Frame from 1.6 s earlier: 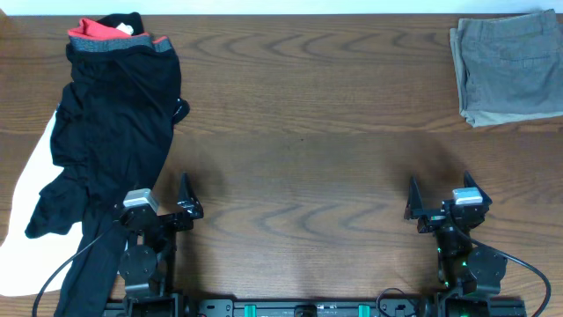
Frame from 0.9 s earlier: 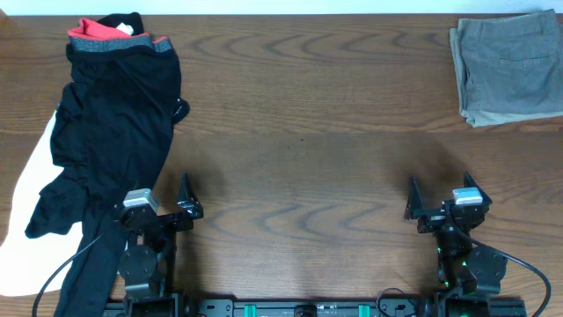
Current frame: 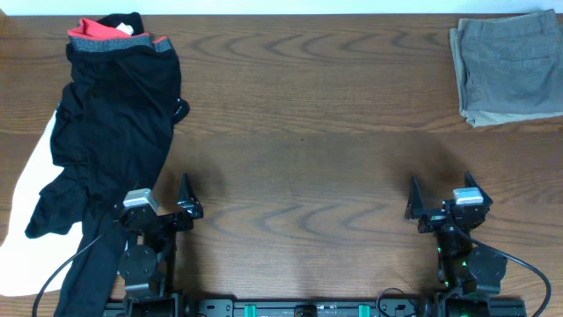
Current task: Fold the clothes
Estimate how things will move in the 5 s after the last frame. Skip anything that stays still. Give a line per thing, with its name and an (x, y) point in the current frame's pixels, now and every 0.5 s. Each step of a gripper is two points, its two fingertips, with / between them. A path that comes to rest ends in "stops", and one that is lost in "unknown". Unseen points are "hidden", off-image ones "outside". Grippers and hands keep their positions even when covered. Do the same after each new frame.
black leggings with red and grey waistband: (109, 148) (109, 148) (109, 148) (109, 148) (109, 148) (109, 148) (109, 148) (109, 148) (84, 137) (150, 119) (224, 112)
robot's left gripper: (143, 181)/(186, 174) (147, 179)/(191, 174) (138, 146)/(185, 139) (140, 86)/(186, 83) (107, 54)/(153, 46) (62, 73)/(101, 58) (88, 96)/(112, 86) (101, 90)/(101, 89) (39, 19)/(40, 19) outside (258, 17)/(259, 17)
robot's right gripper: (414, 177)/(464, 174) (413, 173)/(464, 167) (407, 135)/(458, 119) (372, 65)/(408, 53) (353, 79)/(385, 71) (359, 103)/(393, 98) (360, 104)/(392, 99) (360, 103)/(392, 99) (360, 100)/(393, 96) (360, 100)/(392, 96) (378, 98)/(406, 104)

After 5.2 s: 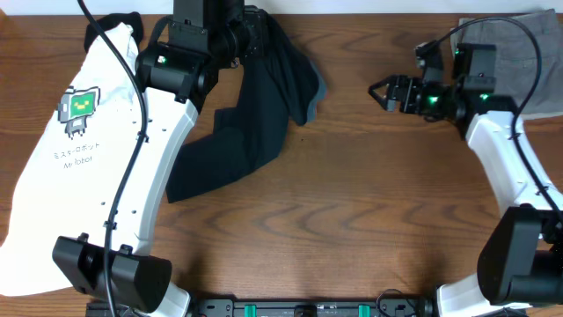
black leggings with red and grey waistband: (245, 116) (249, 115) (254, 114) (255, 114) (265, 112) (285, 112) (305, 122) (322, 138) (327, 141) (329, 141) (335, 136)
robot's left gripper: (262, 18)/(263, 18) (273, 18)/(274, 18) (288, 19)/(289, 19) (290, 20)/(291, 21) (290, 23)/(291, 23) (301, 35)/(302, 35) (262, 74)/(294, 80) (227, 146)/(258, 153) (198, 191)/(227, 188) (198, 185)/(215, 182) (201, 178)/(202, 178)
robot's right gripper: (367, 89)/(392, 93) (322, 104)/(342, 100) (308, 109)/(331, 105) (304, 107)/(322, 102) (324, 99)/(324, 99) (408, 116)/(408, 116) (449, 128)/(449, 128) (453, 129)/(453, 129) stops

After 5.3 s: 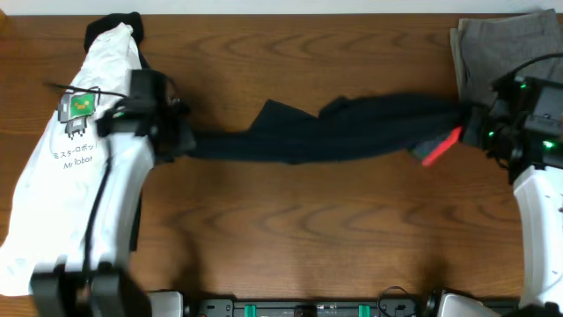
black leggings with red and grey waistband: (339, 132) (326, 128) (336, 145) (340, 162) (341, 166) (341, 171) stops
robot's left gripper: (175, 138)/(176, 138) (142, 111)/(143, 110) (150, 151)/(151, 151) (154, 179)/(156, 178) (157, 181)/(158, 181) (160, 164)/(161, 164) (199, 127)/(200, 126) (230, 107)/(250, 109) (244, 119)/(260, 124) (242, 126)/(256, 131) (254, 130)/(255, 131)
robot's right gripper: (472, 118)/(472, 118) (473, 116)/(473, 116) (466, 142)/(466, 142) (463, 161)/(463, 161) (458, 173)/(458, 173) (445, 196)/(451, 198) (451, 175)/(471, 185) (435, 154)/(457, 164) stops

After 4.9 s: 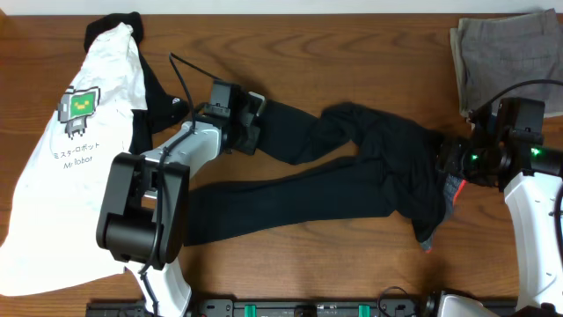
black leggings with red and grey waistband: (341, 174) (336, 171) (323, 166) stops
robot's left gripper: (253, 134)/(254, 134) (211, 112)/(212, 113) (141, 92)/(142, 91) (143, 86)/(144, 86) (146, 86)/(147, 86) (149, 94)/(150, 94) (147, 90)/(148, 89) (146, 86)/(147, 86) stops
robot's right gripper: (433, 154)/(455, 163) (433, 152)/(455, 160) (435, 136)/(459, 145) (425, 126)/(446, 133) (420, 135)/(440, 142) (425, 173)/(444, 184) (424, 198)/(447, 211) (427, 210)/(452, 223) (419, 210)/(443, 223) (421, 216)/(421, 216) (449, 176)/(449, 176)

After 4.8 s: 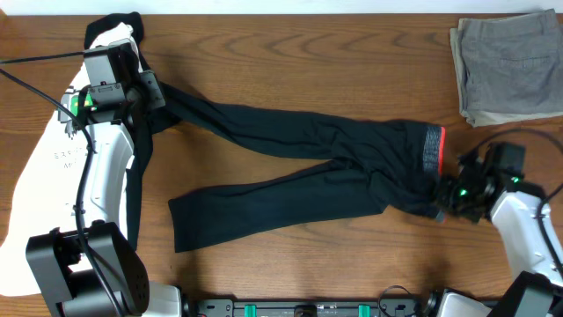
black leggings with red and grey waistband: (318, 168) (324, 170) (326, 173) (327, 177) (327, 179) (327, 179) (325, 179) (325, 179) (325, 179) (330, 168) (336, 156)
robot's left gripper: (146, 84)/(147, 83) (132, 86)/(133, 85) (129, 81)/(130, 80) (129, 80)/(130, 80) (129, 80)/(130, 80) (129, 82)/(130, 82) (129, 83)/(130, 82) (127, 78)/(128, 77) (129, 80)/(129, 80) stops
robot's right gripper: (436, 194)/(436, 194) (472, 174)/(472, 174) (496, 173)/(497, 174) (487, 170)/(507, 184) (475, 127)/(494, 139) (434, 131)/(450, 139) (426, 126)/(426, 126) (443, 90)/(443, 90) (418, 111)/(441, 118) (414, 138)/(430, 142) (427, 119)/(427, 119)

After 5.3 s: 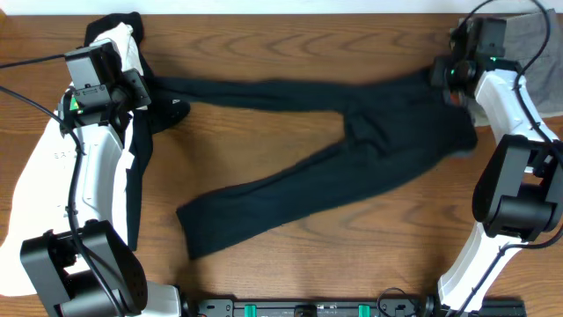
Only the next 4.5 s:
robot's left gripper: (129, 82)/(130, 82) (133, 82)/(134, 82) (161, 68)/(162, 68) (167, 139)/(168, 139) (137, 149)/(163, 141) (145, 103)/(168, 98) (153, 116)/(173, 113) (156, 122)/(170, 120) (160, 117)/(162, 116) (152, 92)/(153, 92)

